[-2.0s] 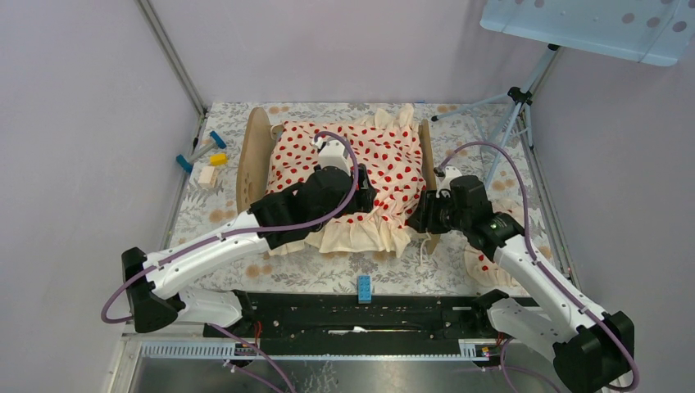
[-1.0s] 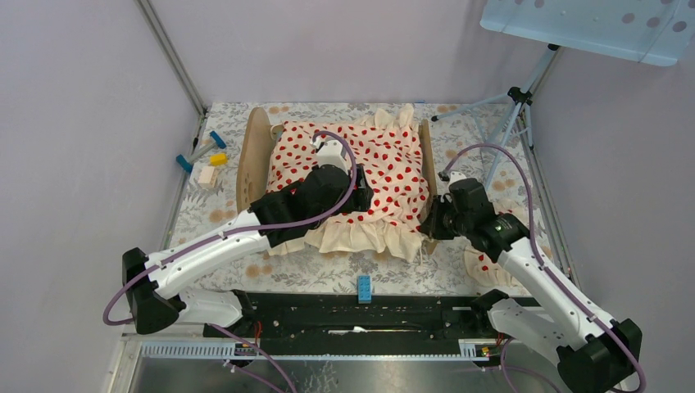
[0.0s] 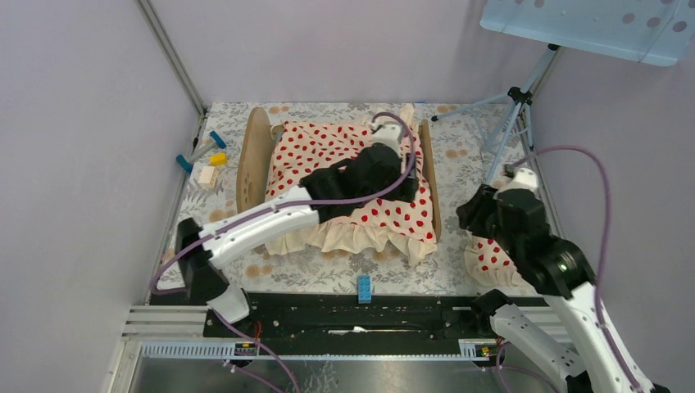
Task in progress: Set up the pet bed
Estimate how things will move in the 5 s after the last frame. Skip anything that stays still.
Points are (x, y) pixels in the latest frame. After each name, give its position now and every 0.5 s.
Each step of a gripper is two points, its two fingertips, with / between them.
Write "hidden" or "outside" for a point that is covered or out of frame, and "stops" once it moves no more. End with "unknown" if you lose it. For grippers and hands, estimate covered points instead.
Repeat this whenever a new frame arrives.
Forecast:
wooden pet bed frame: (337, 181) (337, 181) (337, 181) (331, 179) (313, 173) (300, 168) (294, 163) (288, 159) (286, 158) stops
large red-dotted ruffled cushion: (349, 185) (346, 183) (346, 183) (341, 181) (324, 173) (312, 167) (306, 162) (301, 158) (299, 157) stops
robot's left gripper: (394, 181)/(418, 185) (431, 220)/(450, 225) (436, 218)/(443, 219) (433, 217)/(441, 218) (397, 212)/(403, 213) (388, 213)/(393, 214) (383, 204)/(389, 206) (378, 194)/(383, 195) (376, 193)/(382, 194) (373, 189)/(378, 189) (371, 188)/(376, 189)
robot's right gripper: (459, 208)/(471, 212) (498, 203)/(509, 207) (497, 208)/(508, 212) (485, 214)/(497, 219) (479, 215)/(493, 220) (465, 218)/(479, 223) (438, 225)/(453, 231) (422, 220)/(429, 224) (396, 215)/(397, 215) (374, 217)/(374, 217) (372, 216)/(372, 216)

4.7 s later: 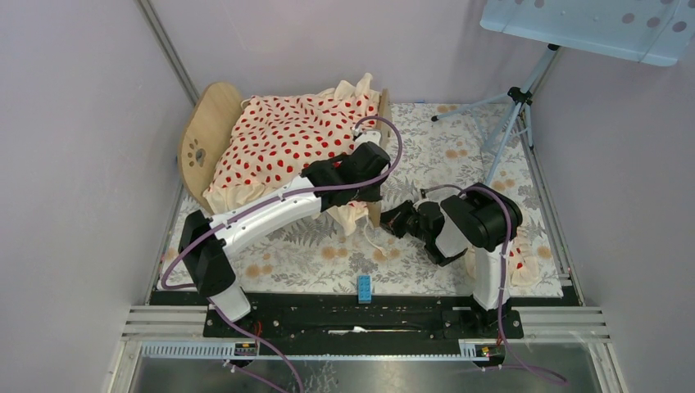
wooden pet bed frame: (283, 154) (283, 154) (283, 154) (285, 153) (289, 151) (295, 148) (312, 141) stops
large red-dotted ruffled cushion: (295, 153) (295, 153) (295, 153) (297, 153) (299, 151) (306, 146) (322, 139) stops
robot's left gripper: (371, 189)/(377, 189) (371, 188)/(377, 188) (371, 190)/(376, 190) (372, 195)/(377, 195) (375, 197)/(380, 197) (386, 186)/(392, 186) (404, 177)/(419, 178) (397, 167)/(422, 172) (355, 231)/(371, 238) (366, 220)/(383, 229) (365, 213)/(382, 223)
robot's right gripper: (371, 216)/(371, 216) (371, 217)/(371, 217) (353, 236)/(353, 236) (367, 249)/(367, 249) (382, 241)/(382, 241) (417, 218)/(425, 221) (425, 228)/(439, 231) (425, 223)/(440, 226) (430, 218)/(446, 220) (435, 219)/(452, 221) (436, 221)/(453, 223)

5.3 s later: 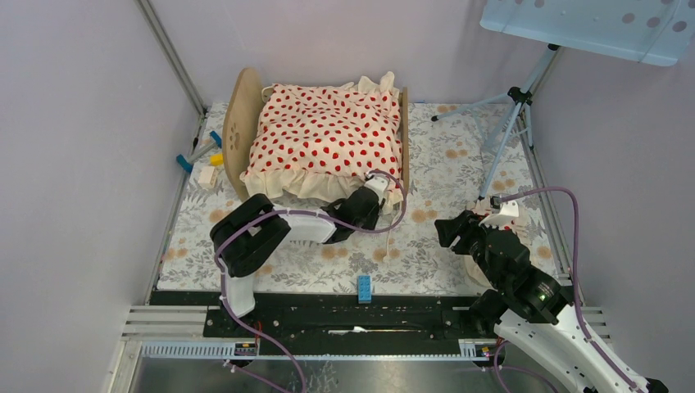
robot's left gripper: (371, 213)/(377, 216) (376, 226)/(377, 227) (385, 253)/(385, 253) (388, 248)/(388, 248) (412, 237)/(413, 238) (393, 243)/(408, 250) (379, 249)/(393, 255) (382, 254)/(389, 257) (379, 253)/(380, 254) (373, 243)/(383, 247) (378, 243)/(390, 248)

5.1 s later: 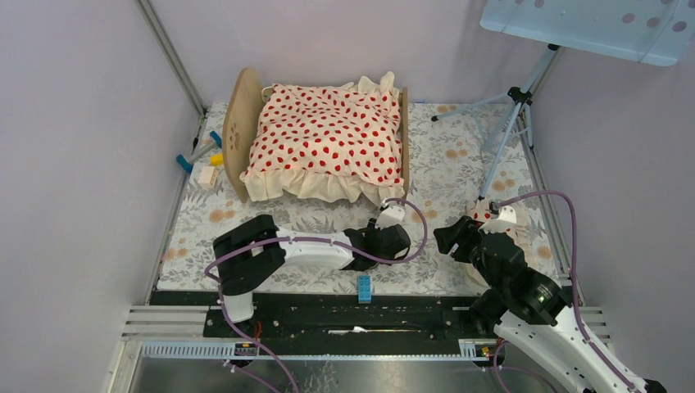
robot's left gripper: (376, 245)/(389, 250) (372, 247)/(384, 251) (372, 243)/(373, 243) (378, 210)/(379, 211) (378, 214)/(379, 214) (373, 214)/(373, 214) (374, 217)/(374, 217) (374, 217)/(374, 217) (368, 206)/(379, 216) (331, 175)/(361, 189) (352, 185)/(372, 202)
robot's right gripper: (435, 230)/(453, 234) (435, 230)/(453, 234) (425, 223)/(446, 223) (397, 231)/(416, 212) (385, 236)/(394, 214) (377, 229)/(385, 210) (373, 223)/(378, 206) (371, 217)/(373, 212) (374, 214)/(374, 214) (386, 195)/(386, 195) (389, 177)/(389, 177)

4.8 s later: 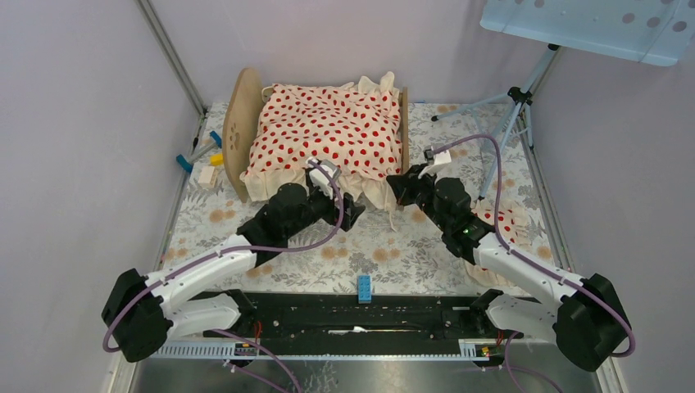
robot's left gripper: (340, 189)/(365, 206) (365, 183)/(381, 199) (374, 184)/(389, 199) (384, 182)/(393, 191) (392, 191)/(393, 192) (388, 206)/(388, 206) (387, 209)/(387, 209) (385, 212)/(386, 212) (383, 214)/(384, 214) (382, 217)/(383, 217) (400, 204)/(400, 204)
robot's right gripper: (389, 177)/(389, 177) (389, 181)/(389, 181) (388, 181)/(388, 181) (388, 181)/(388, 181) (391, 185)/(397, 186) (407, 206)/(414, 209) (409, 204)/(415, 207) (399, 203)/(405, 206) stops

